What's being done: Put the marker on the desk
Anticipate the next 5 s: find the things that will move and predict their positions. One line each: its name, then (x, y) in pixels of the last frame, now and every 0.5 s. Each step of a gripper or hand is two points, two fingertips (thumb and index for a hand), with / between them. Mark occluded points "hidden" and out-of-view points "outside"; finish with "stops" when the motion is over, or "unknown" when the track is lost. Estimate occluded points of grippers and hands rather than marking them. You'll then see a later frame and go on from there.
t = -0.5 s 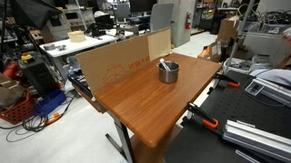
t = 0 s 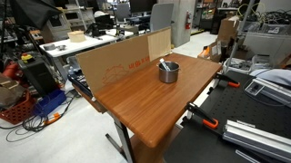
operator's hand: outside outside outside (265, 30)/(260, 32) (253, 39)/(248, 40) (244, 47)/(239, 48) (239, 51)/(234, 52) (236, 53)/(231, 55) (236, 54)/(231, 56) (238, 51)/(233, 53) (243, 40)/(238, 41)
gripper: outside outside outside (231, 10)/(216, 16) (205, 29)/(189, 35) (188, 42)/(171, 49) (180, 48)/(164, 56) (173, 55)/(158, 63) (167, 59)/(159, 64) (166, 60)/(162, 62) (165, 57)/(161, 59)

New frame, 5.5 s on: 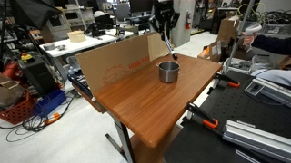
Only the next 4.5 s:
white marker with black cap: (170, 48) (193, 40) (194, 48) (191, 57) (188, 64) stops
operator's hand: (246, 33)/(241, 34) (246, 41)/(241, 42) (241, 48)/(236, 50) (237, 55)/(232, 57) (234, 59)/(230, 61) (234, 59)/(229, 60) (235, 57)/(230, 58) (240, 45)/(235, 47) (245, 36)/(241, 38) outside
gripper: (168, 39)/(164, 40) (189, 31)/(186, 32) (192, 42)/(189, 43) (189, 51)/(185, 52) (185, 59)/(182, 60) (184, 60)/(177, 62) (186, 56)/(173, 60) (184, 51)/(171, 55) (184, 28)/(169, 32) (186, 27)/(170, 30)

